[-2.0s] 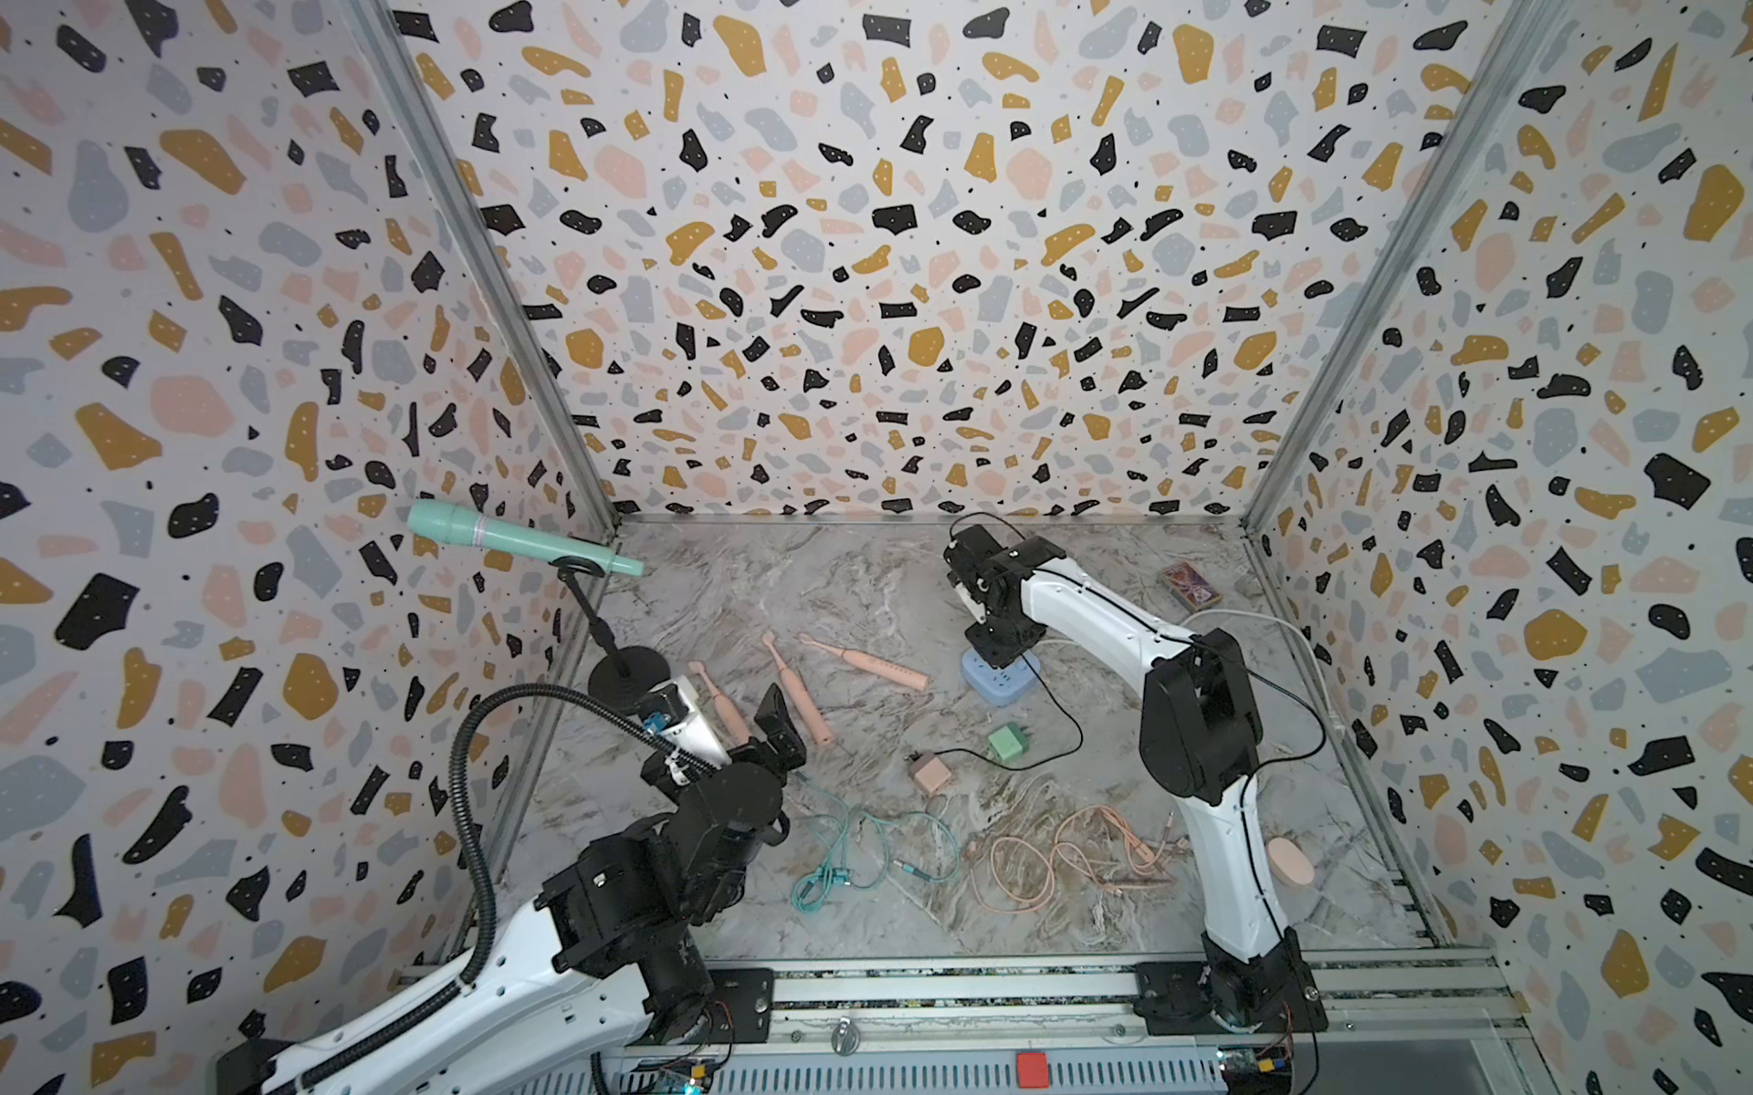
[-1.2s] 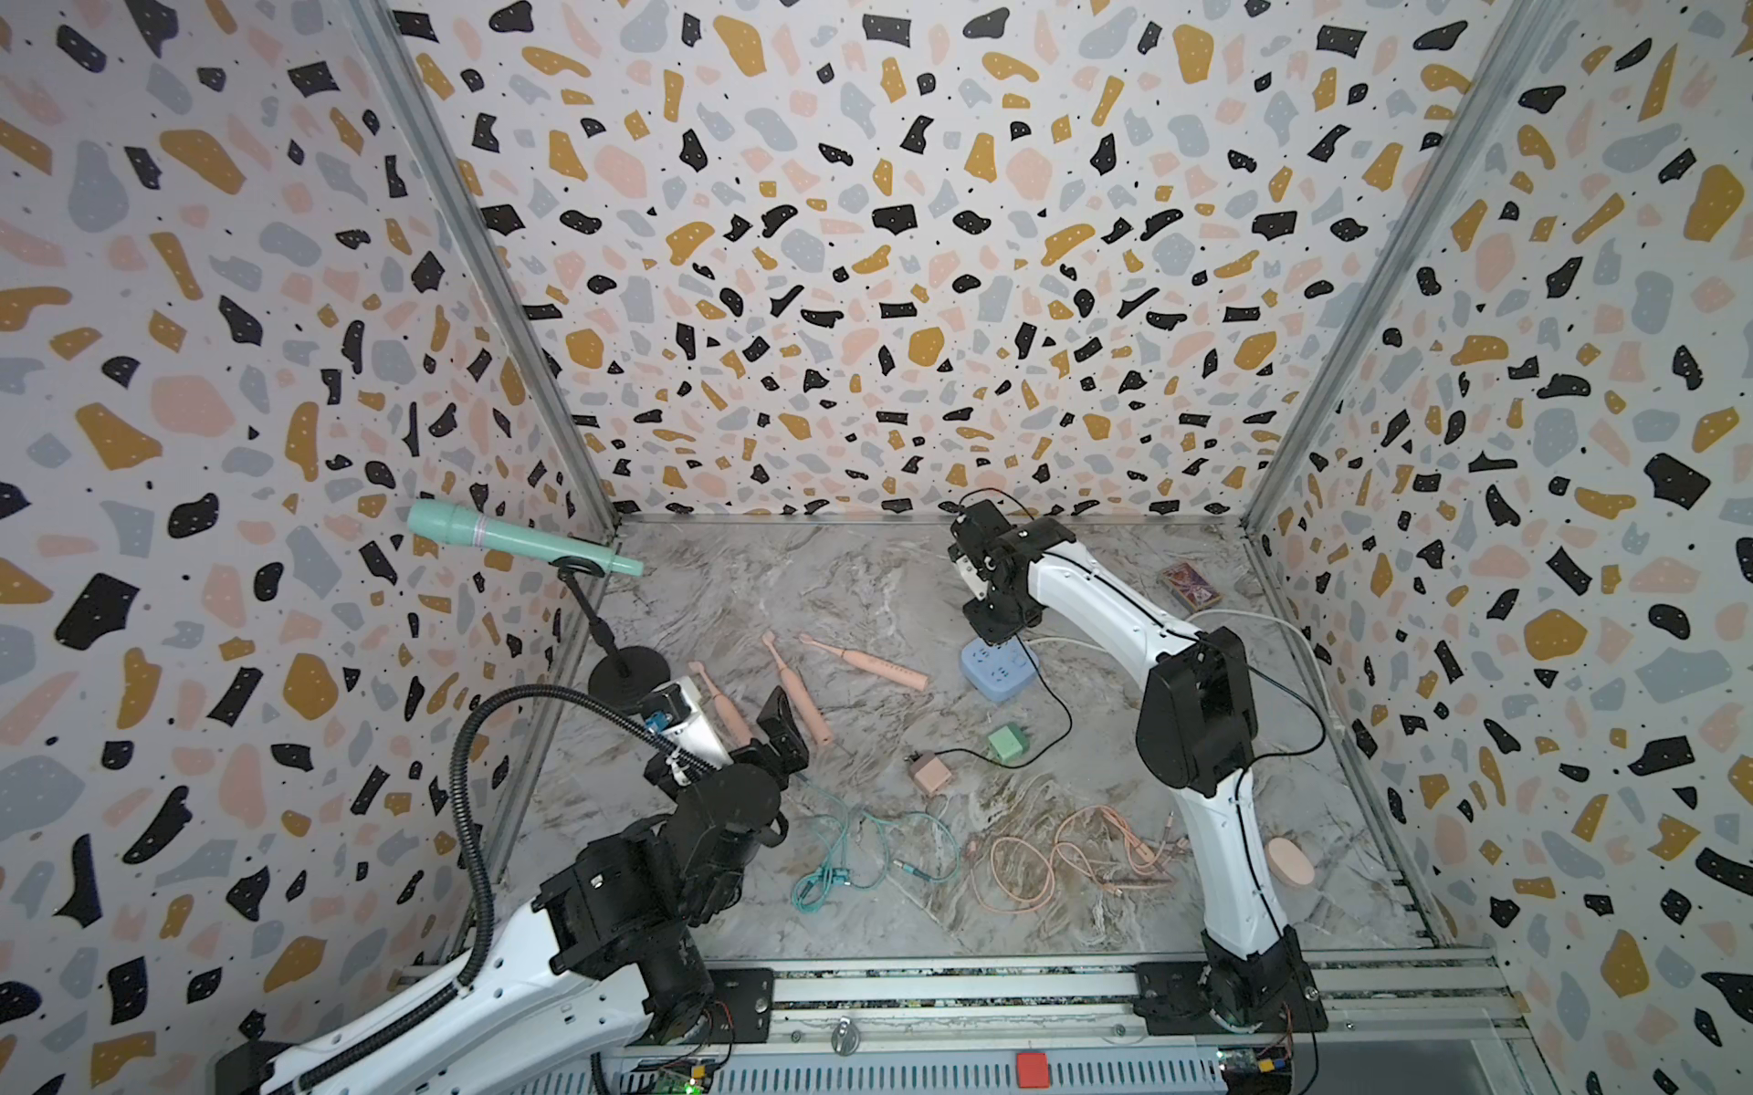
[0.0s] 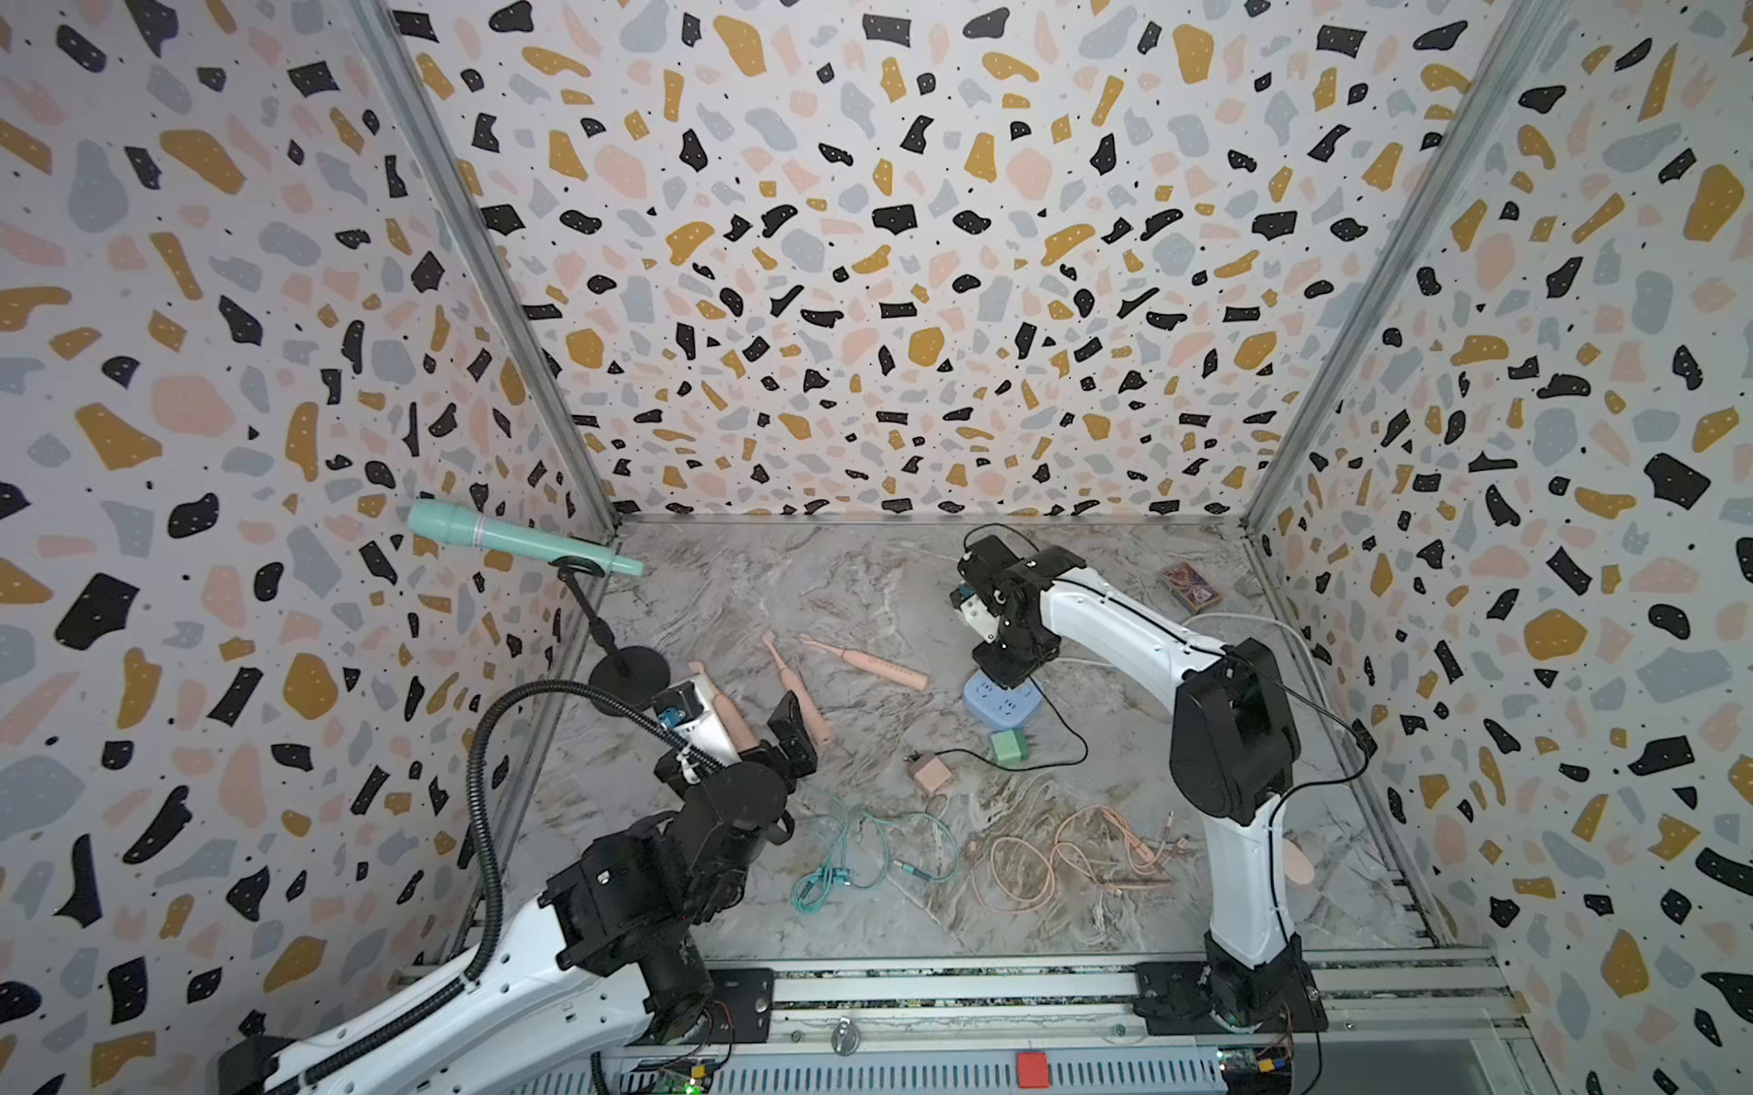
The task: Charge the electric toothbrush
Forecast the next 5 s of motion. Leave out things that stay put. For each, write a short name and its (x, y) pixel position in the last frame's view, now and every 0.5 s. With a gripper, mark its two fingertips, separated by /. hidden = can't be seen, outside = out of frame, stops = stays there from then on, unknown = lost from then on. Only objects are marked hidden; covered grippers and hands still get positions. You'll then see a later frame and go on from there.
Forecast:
teal charger plug: hidden hidden hidden hidden (977, 639) (934, 695) (926, 705) (918, 714) (908, 733) stops
black charging cable: (1016, 736) (1016, 734) (1016, 736) (1010, 725) (994, 724) (981, 761) (979, 768) (978, 775) (971, 780) stops
robot's left gripper: (714, 725)/(795, 698) (719, 725)/(799, 701) (726, 726)/(808, 703) (745, 723)/(824, 703) (825, 694)/(846, 656) (916, 716)/(914, 664) (911, 717)/(909, 672) (909, 714)/(910, 684) (916, 732)/(913, 708) (900, 735)/(891, 710) (901, 732)/(890, 707)
robot's right gripper: (1003, 681)/(1015, 670) (1009, 680)/(1022, 669) (1006, 685)/(1018, 674) (991, 681)/(1004, 669) (982, 676)/(994, 663) (935, 720)/(944, 704) (920, 736)/(928, 718) (917, 738)/(926, 720) (928, 764)/(936, 743) (934, 786)/(951, 729) (909, 776)/(928, 720)

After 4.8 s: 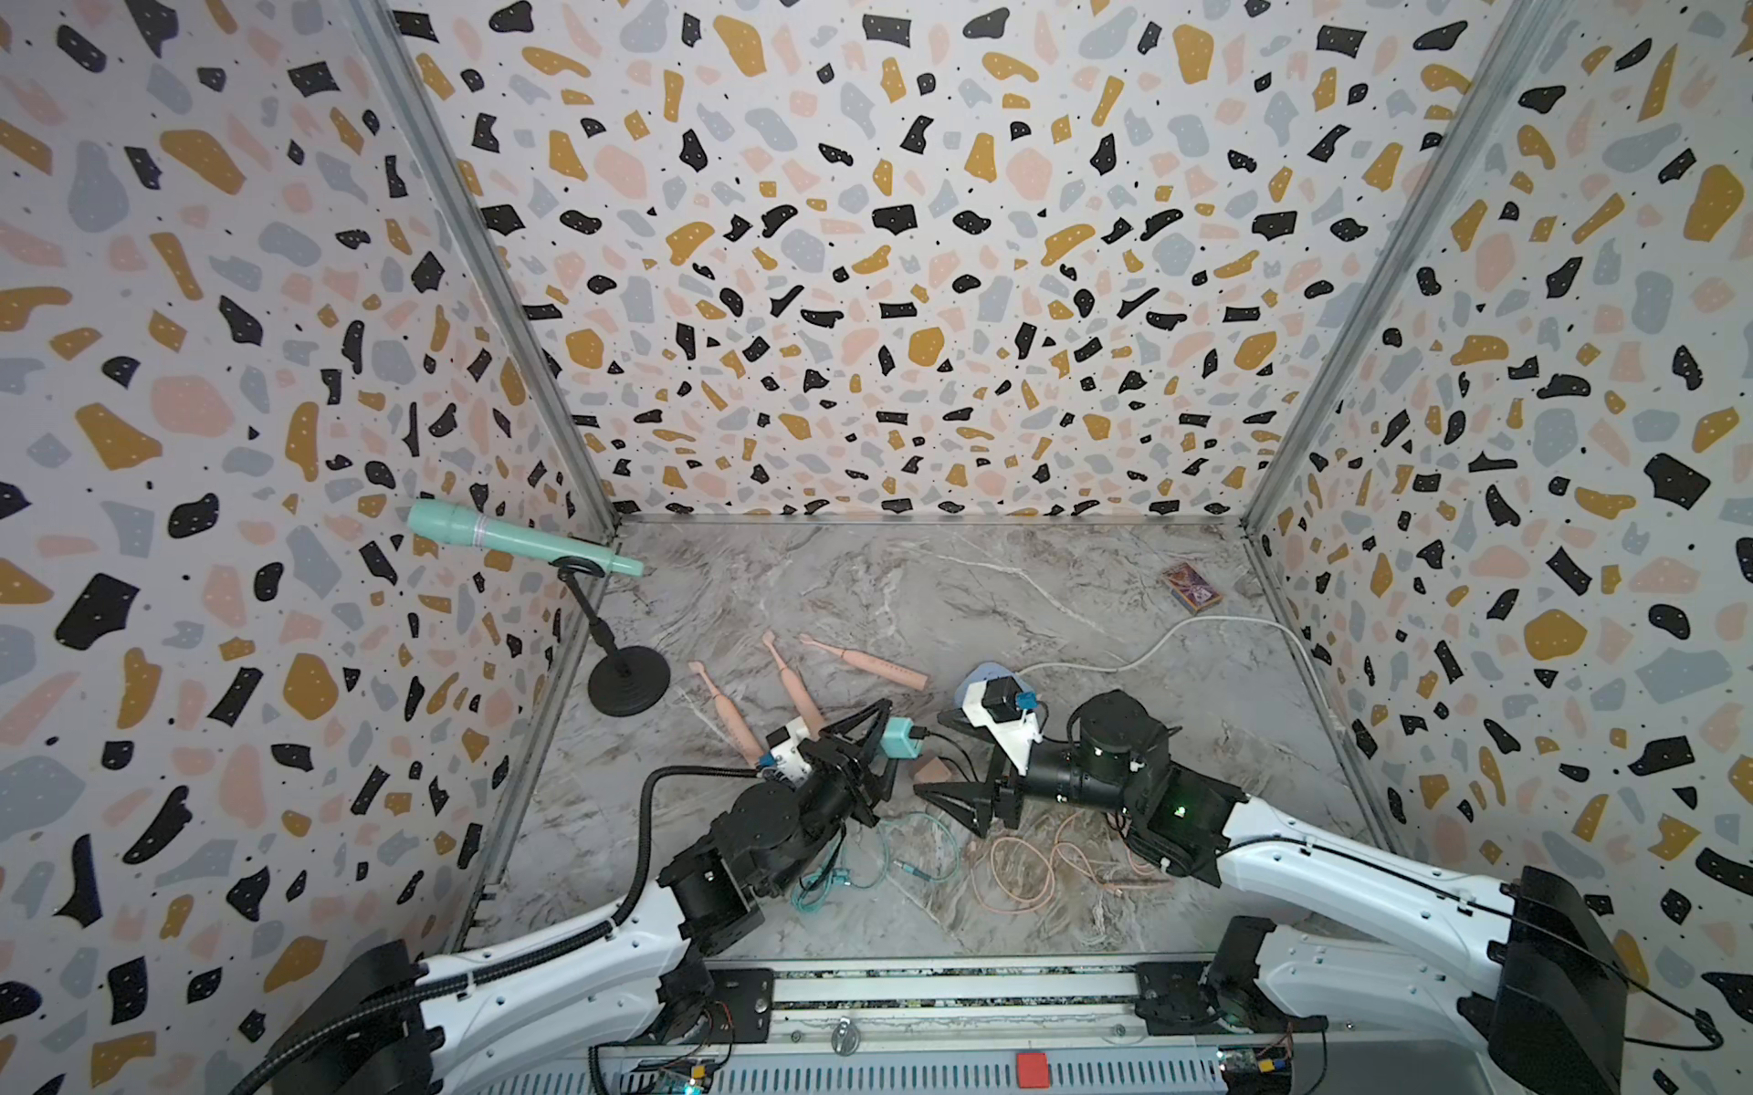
black charging cable: (959, 777) (959, 776) (959, 775) (982, 747) (1003, 725) stops
robot's left gripper: (902, 731)/(890, 706) (902, 729)/(889, 704) (902, 728)/(889, 704) (890, 741)/(865, 685) (777, 724)/(794, 670) (747, 743)/(781, 692) (748, 749)/(783, 697) (749, 752)/(785, 700) stops
robot's right gripper: (915, 789)/(937, 724) (895, 773)/(912, 729) (890, 746)/(900, 723) (905, 706)/(916, 689) (987, 661)/(1002, 651) stops

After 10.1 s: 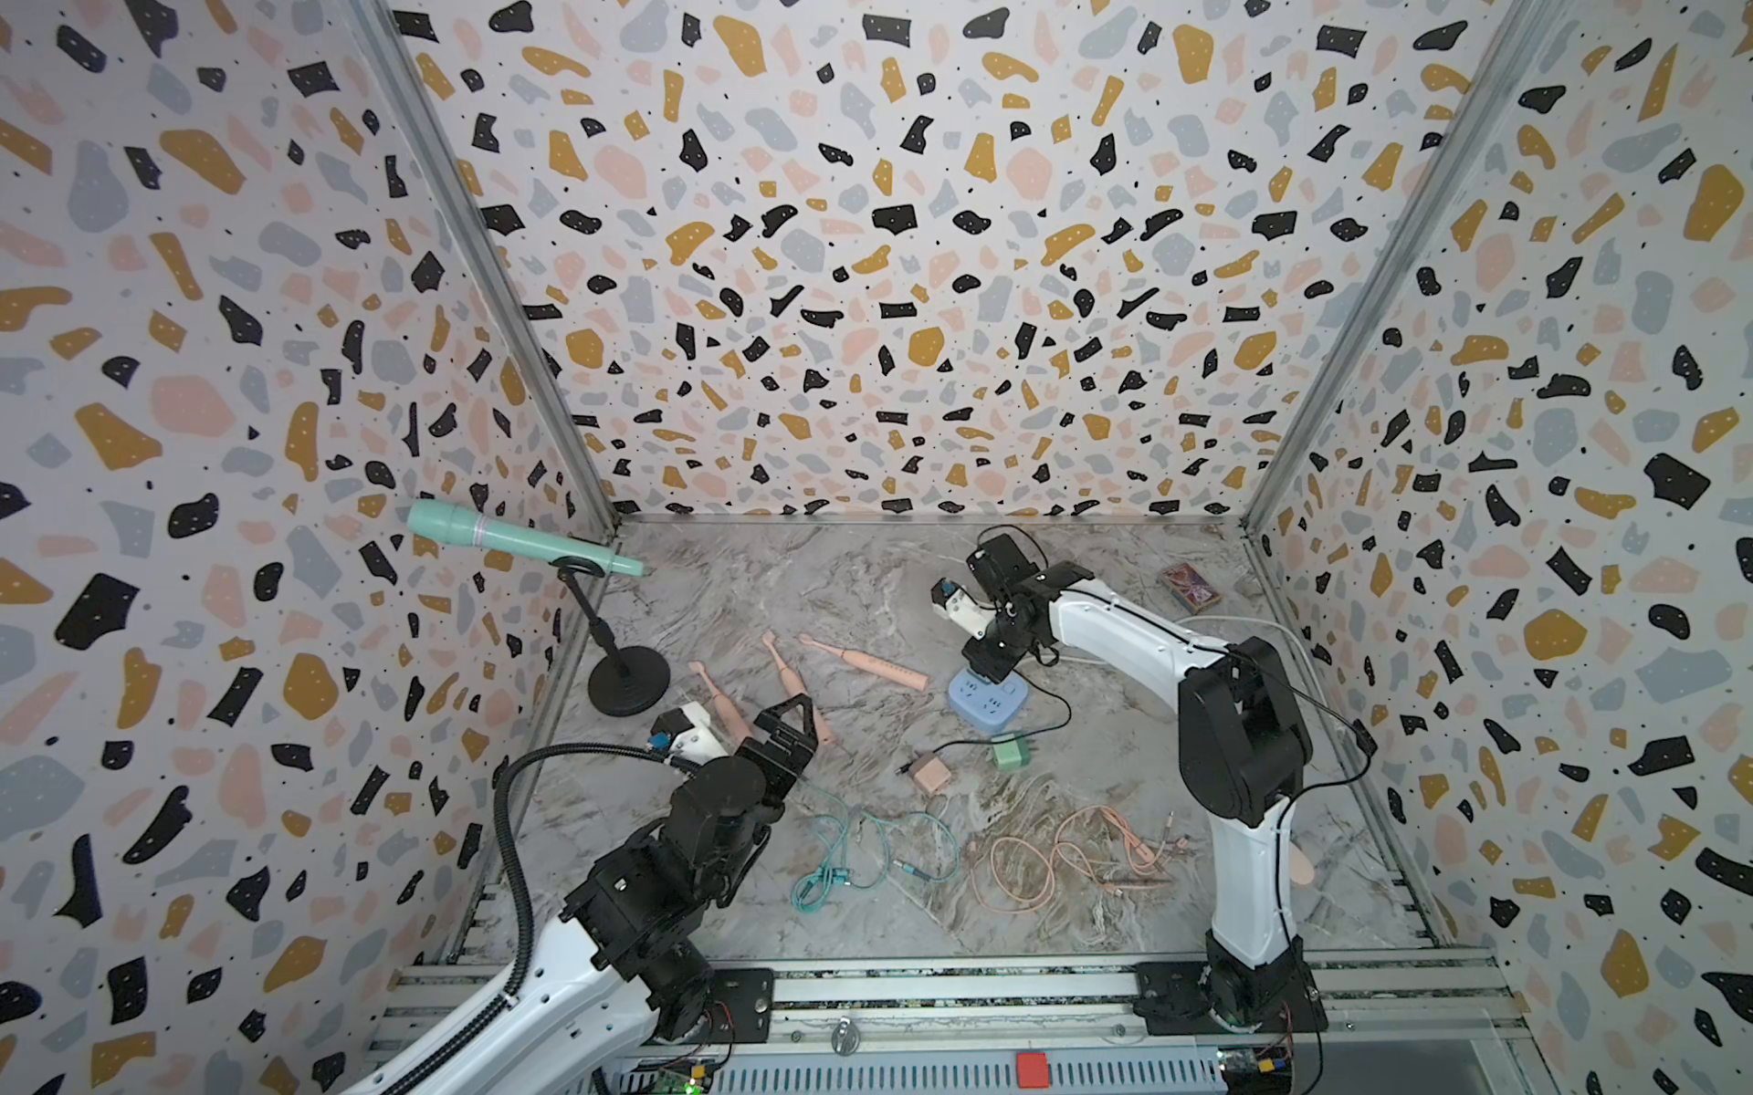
pink charger cube: (931, 775) (931, 775) (931, 775) (953, 793) (967, 805) stops
robot's left gripper: (771, 752)/(806, 700) (771, 752)/(806, 700) (770, 750)/(807, 698) (738, 742)/(777, 688) (725, 750)/(765, 695) (725, 750)/(765, 695) (728, 750)/(767, 695) (728, 750)/(768, 695) (741, 738)/(788, 683) (823, 711)/(870, 660) (878, 696)/(907, 663)
robot's right gripper: (972, 671)/(982, 659) (973, 667)/(984, 656) (969, 625)/(1003, 598) (909, 760)/(918, 735) (900, 769)/(905, 746) (907, 769)/(914, 739) (911, 790)/(915, 765) (906, 776)/(907, 772) (932, 708)/(933, 706) (975, 671)/(977, 669) (973, 702)/(975, 700)

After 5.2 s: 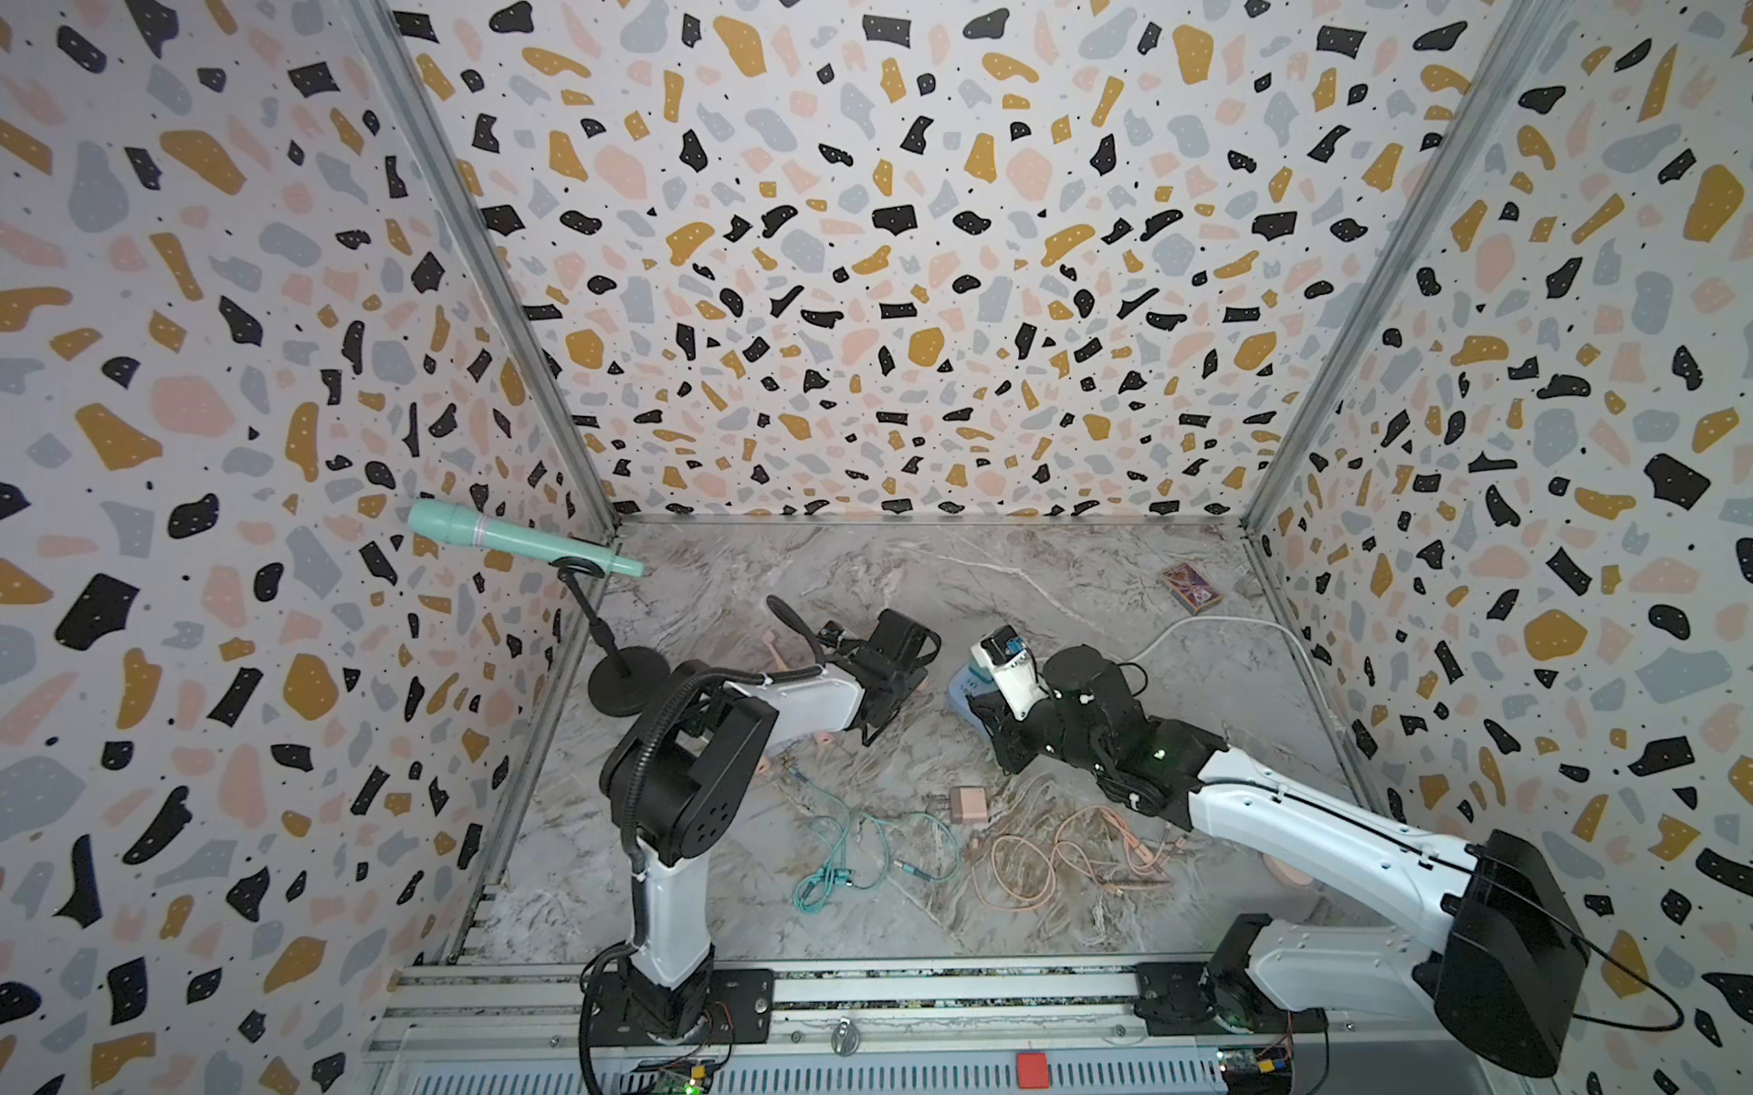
pink electric toothbrush: hidden hidden (880, 649) (880, 647) (869, 658) (853, 675) (858, 689) stops
robot's left gripper: (883, 695)/(909, 666) (876, 675)/(900, 653) (872, 657)/(892, 638) (875, 654)/(891, 641) (858, 682)/(871, 675) (846, 669)/(857, 658) (852, 684)/(861, 672) stops
robot's right gripper: (970, 708)/(971, 706) (967, 723)/(969, 721) (964, 748)/(966, 747) (962, 751)/(963, 749) (956, 762)/(958, 760) (930, 772)/(932, 770) (909, 776)/(910, 775) stops

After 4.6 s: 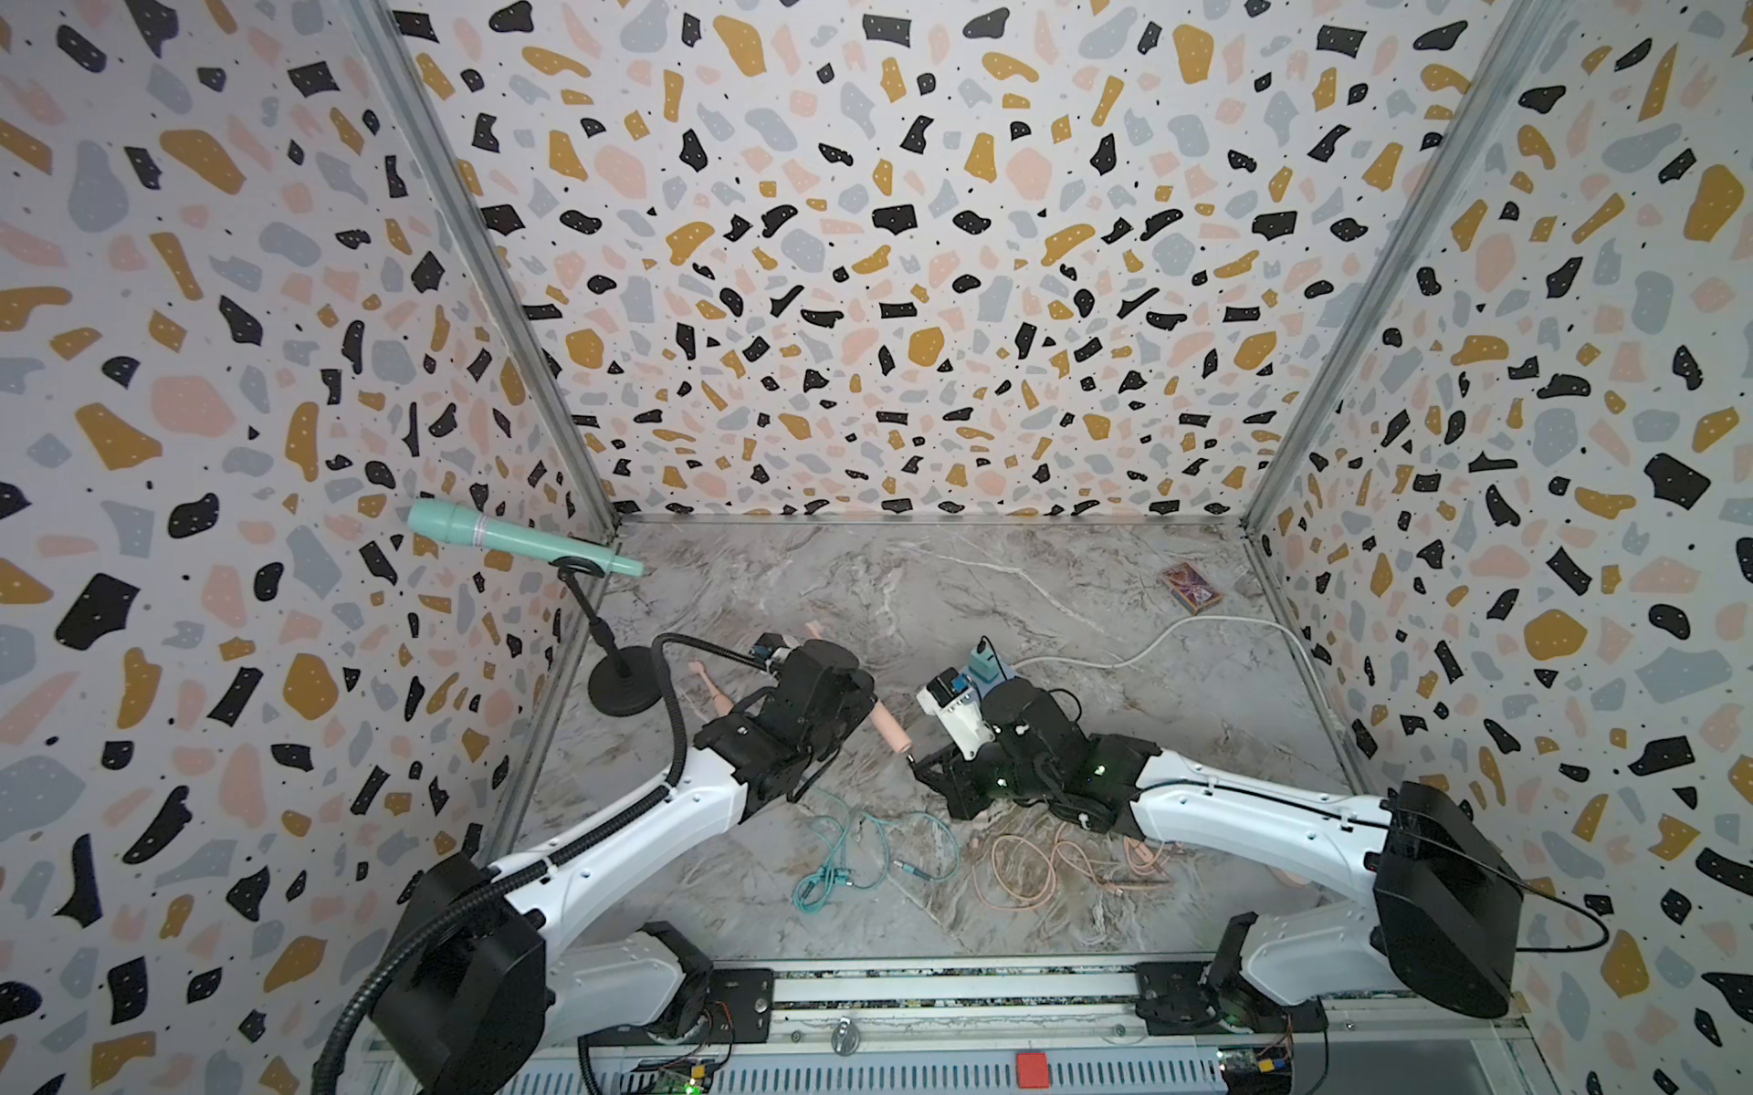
pink electric toothbrush: (863, 693) (865, 693) (867, 693) (872, 695) (880, 697) (887, 695) stops
robot's left gripper: (854, 695)/(864, 683) (857, 696)/(867, 684) (857, 697)/(867, 685) (863, 697)/(874, 686) (872, 703)/(883, 692) (880, 700)/(891, 689) (886, 701)/(897, 689) stops
robot's right gripper: (915, 775)/(916, 774) (913, 765)/(915, 764) (911, 765)/(913, 764) (919, 764)/(920, 762) (925, 768)/(927, 767) (939, 761)/(941, 760) (947, 760)/(949, 759) (951, 754)/(953, 752) stops

